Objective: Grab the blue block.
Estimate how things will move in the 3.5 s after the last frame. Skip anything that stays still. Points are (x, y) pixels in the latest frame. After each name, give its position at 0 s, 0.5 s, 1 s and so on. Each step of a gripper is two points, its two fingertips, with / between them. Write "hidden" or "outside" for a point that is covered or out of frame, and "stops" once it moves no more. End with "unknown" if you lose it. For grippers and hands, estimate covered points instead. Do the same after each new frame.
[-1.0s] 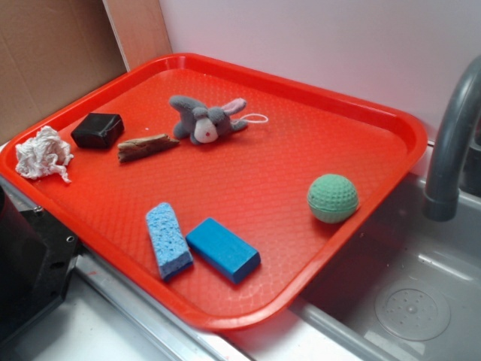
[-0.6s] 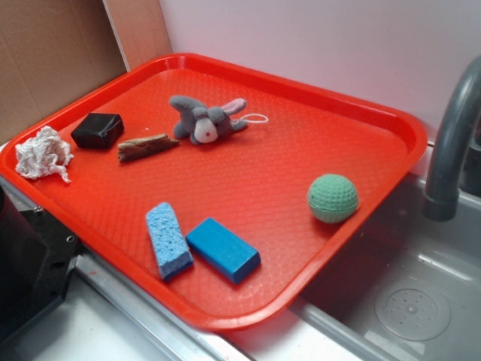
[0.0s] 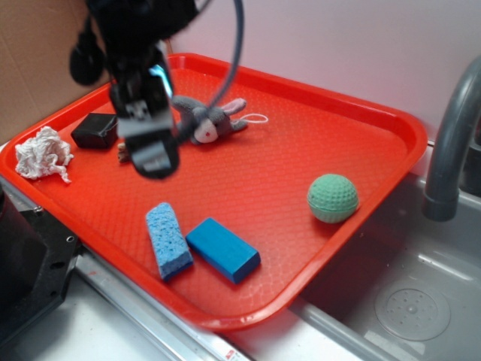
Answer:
blue block: (223, 250) (223, 250) (223, 250) (223, 250) (223, 250) (239, 240) (202, 226) (118, 157)
light blue sponge: (169, 241) (169, 241) (169, 241) (169, 241) (169, 241) (169, 241) (145, 239) (139, 239)
green dimpled ball: (332, 199) (332, 199) (332, 199) (332, 199) (332, 199) (335, 199) (313, 196) (306, 203)
robot's right gripper: (172, 116)/(177, 165) (248, 202)/(210, 258) (251, 232)/(201, 279) (220, 228)/(180, 283) (232, 229)/(192, 283) (277, 237)/(242, 287) (227, 238)/(204, 278) (137, 163)/(130, 197)

